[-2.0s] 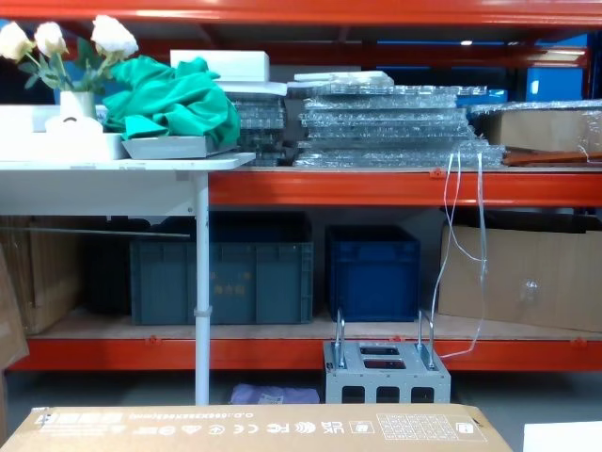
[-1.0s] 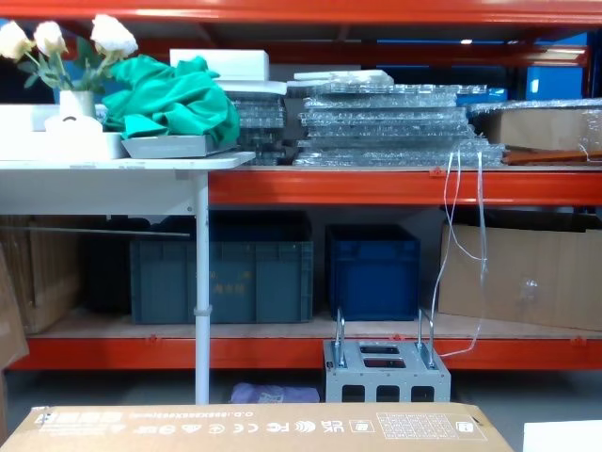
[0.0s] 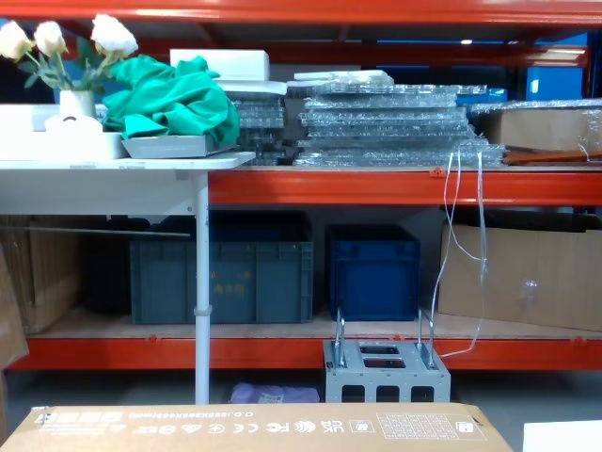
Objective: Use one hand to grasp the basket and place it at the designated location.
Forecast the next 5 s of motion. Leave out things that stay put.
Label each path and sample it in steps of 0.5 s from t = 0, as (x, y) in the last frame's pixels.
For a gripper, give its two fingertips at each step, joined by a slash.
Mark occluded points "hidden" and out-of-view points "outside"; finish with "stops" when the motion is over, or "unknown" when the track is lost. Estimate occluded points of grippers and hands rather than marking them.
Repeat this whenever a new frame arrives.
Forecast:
clear plastic basket with brown handle: hidden hidden hidden hidden hidden (593, 273) (575, 271) (557, 258) (539, 256) (523, 260) (510, 264)

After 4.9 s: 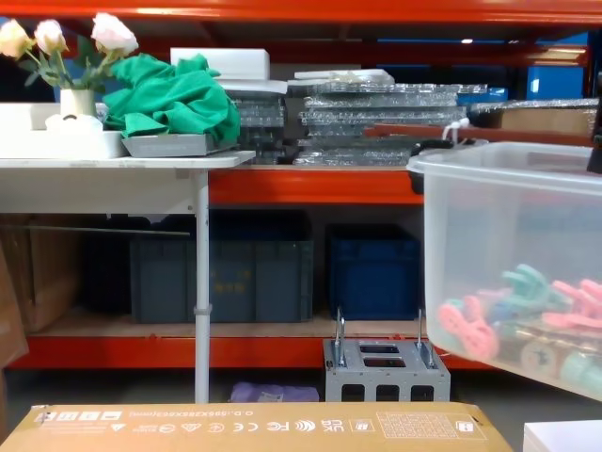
clear plastic basket with brown handle: (513, 263) (498, 270) (480, 276) (467, 291) (456, 300) (444, 302) (431, 304) (409, 306) (389, 315) (367, 320) (331, 323)
black two-finger gripper: (597, 172)/(600, 168) (569, 174)/(576, 169) (538, 176)/(541, 172) (517, 185)/(518, 180) (501, 190)/(500, 184) (483, 190)/(480, 183) (465, 190)/(461, 182) (441, 197)/(435, 189) (426, 221)/(418, 212) (407, 231)/(399, 220) (369, 235)/(362, 224)

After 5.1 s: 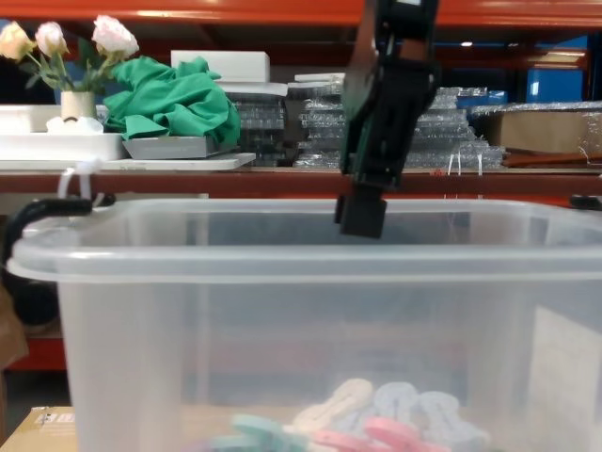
clear plastic basket with brown handle: (324, 323) (312, 332) (301, 342) (301, 356) (301, 367) (301, 377) (301, 389) (301, 399) (301, 406) (301, 412) (303, 417)
black two-finger gripper: (360, 235)/(354, 225) (338, 258)/(333, 247) (316, 282)/(311, 268) (308, 311)/(306, 297) (306, 331)/(306, 317) (307, 353)/(306, 338) (306, 377)/(306, 360) (309, 402)/(308, 383) (312, 421)/(311, 401) (312, 437)/(310, 416) (318, 444)/(316, 429)

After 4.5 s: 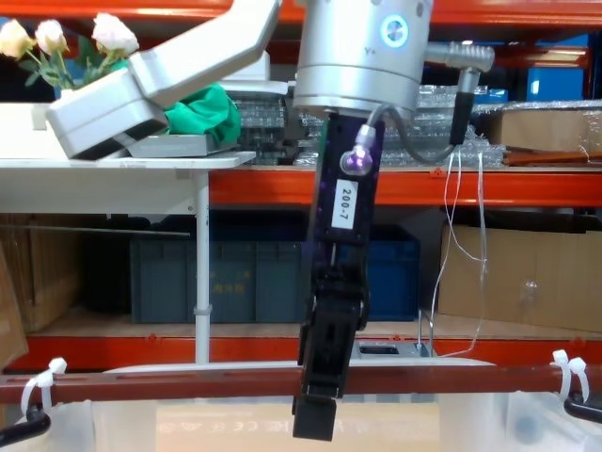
clear plastic basket with brown handle: (301, 412) (303, 417) (305, 421) (307, 423) (309, 424) (310, 427) (315, 431) (320, 437) (321, 440) stops
black two-finger gripper: (312, 437)/(310, 416) (318, 444)/(316, 429) (324, 450)/(321, 442) (330, 450)/(326, 447) (335, 450)/(332, 450) (339, 450)/(335, 450) (336, 450)/(331, 450) (340, 450)/(334, 450) (342, 450)/(336, 450) (347, 450)/(339, 450) (353, 450)/(343, 450)

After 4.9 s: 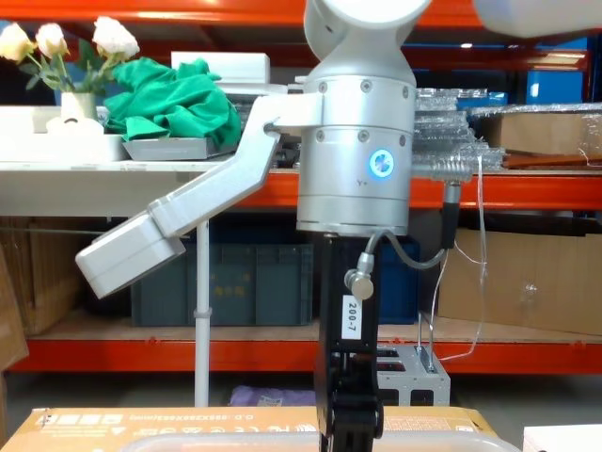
clear plastic basket with brown handle: (320, 444) (322, 443) (324, 442) (331, 439) (329, 444) stops
black two-finger gripper: (352, 450)/(341, 450) (358, 450)/(347, 450) (364, 450)/(352, 450) (363, 450)/(349, 450) (341, 450)/(324, 442) (330, 449)/(316, 411) (319, 434)/(308, 388) (322, 398)/(308, 353) (342, 375)/(321, 334) (349, 387)/(321, 342) (376, 440)/(344, 392)

